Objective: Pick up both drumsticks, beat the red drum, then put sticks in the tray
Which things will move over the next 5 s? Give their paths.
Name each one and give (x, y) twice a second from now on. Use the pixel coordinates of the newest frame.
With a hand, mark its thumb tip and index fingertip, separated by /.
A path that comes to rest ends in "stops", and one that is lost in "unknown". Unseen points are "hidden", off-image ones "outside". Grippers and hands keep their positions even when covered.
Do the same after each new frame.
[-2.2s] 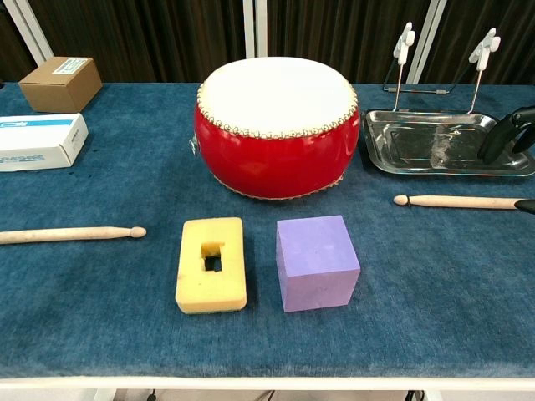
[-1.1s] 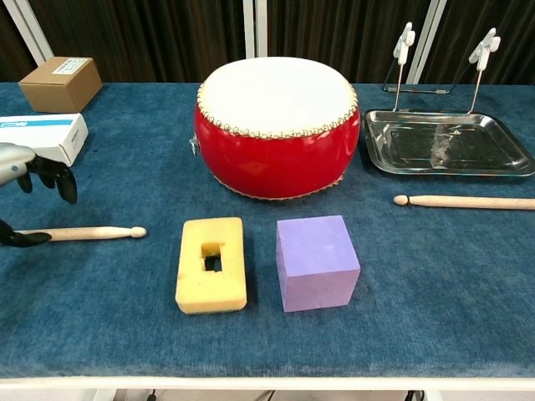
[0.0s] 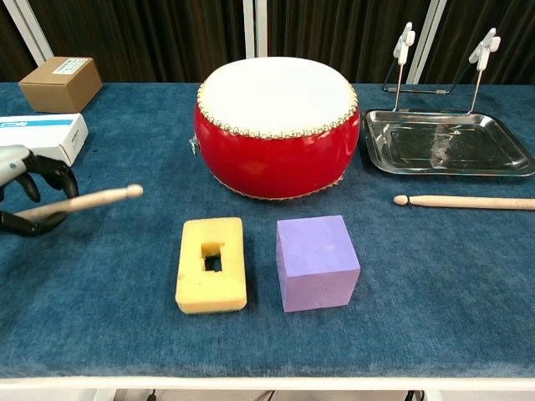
plain wooden drumstick: (62, 207) (43, 155) (20, 163) (14, 184) (15, 182) (32, 157) (12, 129) (18, 84) (22, 96) (22, 100) (18, 96)
left robot hand: (65, 214)/(74, 198) (41, 139)/(56, 141) (14, 104)/(29, 119) (25, 122)/(24, 131) (64, 158)/(38, 152) (81, 177)/(51, 170) (54, 170)/(24, 154) outside outside outside outside
right robot hand: outside outside outside outside outside outside outside (510, 202)/(493, 173) (444, 206)/(435, 187) (442, 209)/(435, 193) (438, 207)/(434, 193)

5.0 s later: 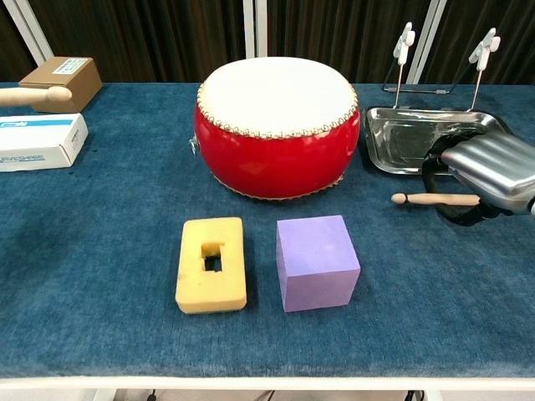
plain wooden drumstick: (18, 96) (14, 83) (17, 84) (16, 93) (15, 96) (17, 98) (18, 101) (33, 89) (64, 70) (141, 57) (164, 71)
wooden drumstick with black band: (473, 200) (483, 171) (483, 133) (479, 125) (494, 145) (495, 154) (491, 145) (487, 117) (469, 73) (403, 8) (387, 18)
left robot hand: outside outside outside outside outside outside outside outside (77, 107)/(47, 84) (151, 93)/(126, 71) (168, 103)/(148, 81)
right robot hand: (438, 207)/(434, 193) (464, 152)/(450, 143) (498, 98)/(465, 105) (495, 87)/(459, 98) (472, 101)/(453, 115) (445, 163)/(443, 165) (409, 183)/(433, 175) (440, 151)/(439, 142) (462, 109)/(441, 94) (411, 43)/(394, 33) (397, 50)/(381, 41)

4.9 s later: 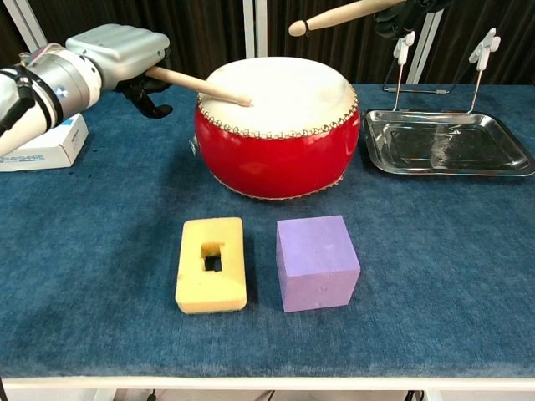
plain wooden drumstick: (167, 76) (166, 73) (170, 77) (171, 77) (175, 76) (114, 3) (57, 3) (47, 5) (47, 10) (70, 32) (139, 37)
wooden drumstick with black band: (384, 2) (383, 17) (380, 6) (385, 7) (387, 2) (405, 61) (490, 69) (487, 115) (472, 154) (474, 158) (474, 158)
left robot hand: (171, 109)/(151, 87) (170, 106)/(149, 84) (174, 110)/(153, 88) (175, 108)/(154, 87) (176, 107)/(155, 86) (134, 49)/(104, 21) (77, 53)/(40, 26) (65, 54)/(24, 32) (62, 58)/(25, 35) (89, 74)/(55, 49) (149, 80)/(124, 54)
right robot hand: (391, 36)/(377, 27) (392, 50)/(376, 39) (387, 41)/(373, 30) (391, 42)/(376, 32) (397, 36)/(382, 25) (413, 91)/(399, 80) (497, 98)/(481, 87) (489, 136)/(473, 124) (459, 150)/(443, 125) (470, 122)/(456, 96) (373, 48)/(366, 33)

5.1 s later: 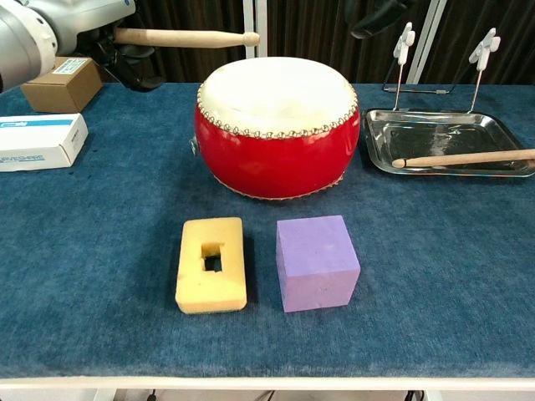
plain wooden drumstick: (152, 38) (176, 39) (187, 36) (193, 37) (195, 36) (198, 36) (222, 34) (318, 24) (458, 50) (484, 109) (458, 138)
left robot hand: (161, 81)/(138, 55) (182, 81)/(160, 54) (187, 79)/(167, 51) (192, 79)/(172, 51) (191, 80)/(175, 54) (180, 92)/(179, 62) (156, 101)/(149, 47) (94, 98)/(82, 25) (28, 99)/(28, 10) outside outside
right robot hand: (354, 33)/(349, 20) (261, 47)/(250, 20) (232, 45)/(231, 26) (225, 43)/(226, 25) (221, 42)/(224, 25) (223, 42)/(225, 25) (250, 40)/(256, 24) (355, 29)/(367, 16) (471, 23)/(484, 11) outside (493, 131)/(473, 114)

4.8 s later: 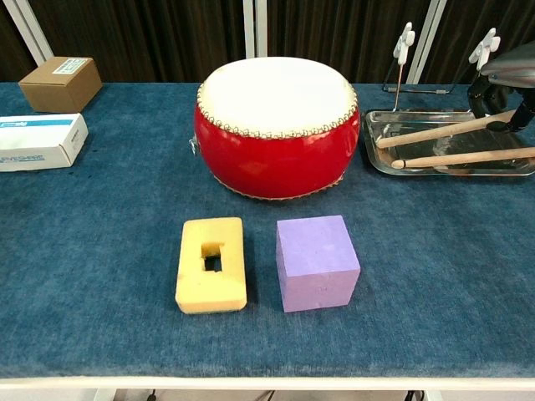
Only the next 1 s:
plain wooden drumstick: (460, 128) (456, 152) (455, 150)
right robot hand: (488, 126)/(479, 115) (499, 138)/(463, 111) outside

